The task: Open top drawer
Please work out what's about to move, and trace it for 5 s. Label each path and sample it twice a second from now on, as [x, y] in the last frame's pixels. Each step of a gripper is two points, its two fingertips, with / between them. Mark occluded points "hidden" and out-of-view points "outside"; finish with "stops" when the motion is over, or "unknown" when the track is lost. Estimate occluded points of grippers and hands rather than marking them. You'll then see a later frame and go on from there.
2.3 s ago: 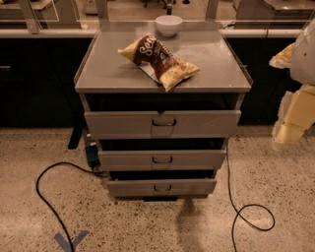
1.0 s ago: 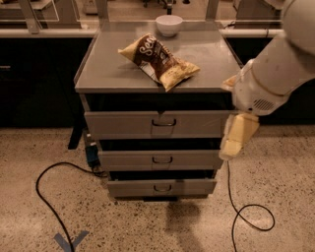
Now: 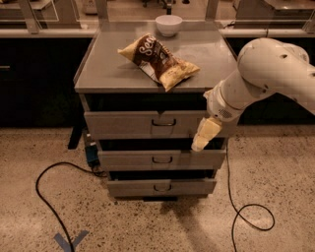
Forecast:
gray drawer with metal handle: [162, 117] [162, 117] [162, 117] [162, 117] [162, 117] [162, 117] [162, 118] [162, 119] [162, 121] [163, 125] [163, 128]
robot gripper with yellow fingers: [204, 95]/[195, 149] [201, 97]/[192, 150] [197, 102]/[186, 152] [190, 105]/[178, 152] [182, 108]/[171, 152] [178, 105]/[168, 147] [178, 106]/[168, 148] [180, 110]/[171, 152] [182, 112]/[171, 156] [183, 117]/[173, 160] [182, 123]/[173, 163]

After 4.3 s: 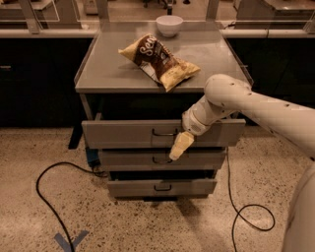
gray drawer with metal handle: [163, 124] [163, 127] [163, 129] [163, 130] [163, 133] [163, 136] [164, 142] [164, 148] [164, 149] [164, 152] [164, 158]
robot gripper with yellow fingers: [183, 116]/[173, 158] [182, 121]/[173, 162] [182, 124]/[173, 165] [183, 126]/[174, 170] [184, 131]/[176, 177] [185, 135]/[178, 185] [190, 145]/[185, 198] [194, 153]/[190, 208] [194, 155]/[190, 212] [194, 161]/[192, 218] [200, 174]/[198, 235]

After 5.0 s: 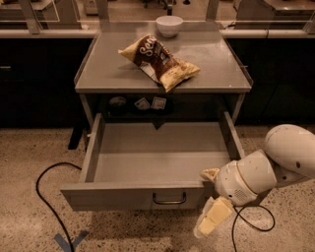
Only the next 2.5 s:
gray drawer with metal handle: [164, 158] [165, 159] [165, 160] [165, 165] [165, 168] [165, 170]
robot gripper with yellow fingers: [200, 174]/[198, 235] [199, 175]/[197, 238] [199, 177]/[197, 241] [198, 183]/[199, 246] [199, 187]/[200, 250] [198, 193]/[202, 250]

